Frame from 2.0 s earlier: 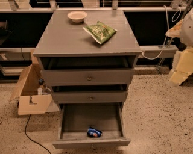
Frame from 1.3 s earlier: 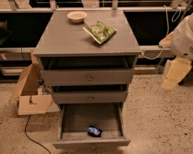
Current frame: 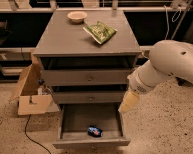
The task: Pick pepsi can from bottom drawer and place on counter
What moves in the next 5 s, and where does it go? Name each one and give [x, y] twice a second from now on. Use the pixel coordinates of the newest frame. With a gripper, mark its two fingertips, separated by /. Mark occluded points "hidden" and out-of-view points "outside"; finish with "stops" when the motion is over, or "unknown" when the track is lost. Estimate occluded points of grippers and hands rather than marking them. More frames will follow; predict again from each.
robot gripper with yellow fingers: [120, 112]/[128, 77] [117, 118]/[125, 86] [111, 125]/[119, 96] [106, 128]/[114, 102] [100, 131]/[108, 107] [99, 131]/[107, 108] [96, 132]/[103, 110] [94, 132]/[101, 111] [93, 133]/[100, 112] [94, 134]/[101, 114] [93, 135]/[100, 115]

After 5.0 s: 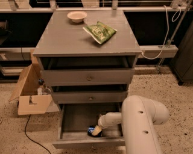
blue pepsi can: [95, 132] [95, 131] [95, 131] [96, 127] [100, 115] [104, 105] [103, 100] [102, 97] [101, 94] [97, 88] [88, 77]
robot gripper with yellow fingers: [93, 135]/[100, 115] [92, 136]/[98, 118] [91, 134]/[95, 124] [92, 131]/[96, 121] [96, 120]/[100, 110] [100, 109]/[103, 100] [100, 105]/[102, 95] [99, 102]/[100, 91] [98, 100]/[99, 88] [95, 94]/[94, 82] [87, 84]/[84, 70]

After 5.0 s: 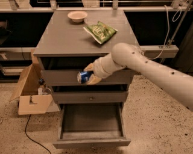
blue pepsi can: [88, 77] [86, 73] [87, 64] [83, 45] [75, 36] [69, 33] [65, 32] [65, 32] [65, 31] [67, 30] [68, 26]
robot gripper with yellow fingers: [87, 84]/[84, 70] [84, 80]/[81, 66] [85, 71]/[81, 56] [81, 53]/[77, 37] [73, 44]/[70, 28] [67, 40]/[65, 25] [62, 39]/[61, 24] [62, 38]/[62, 23] [62, 38]/[62, 23] [63, 44]/[62, 17] [65, 46]/[63, 16]

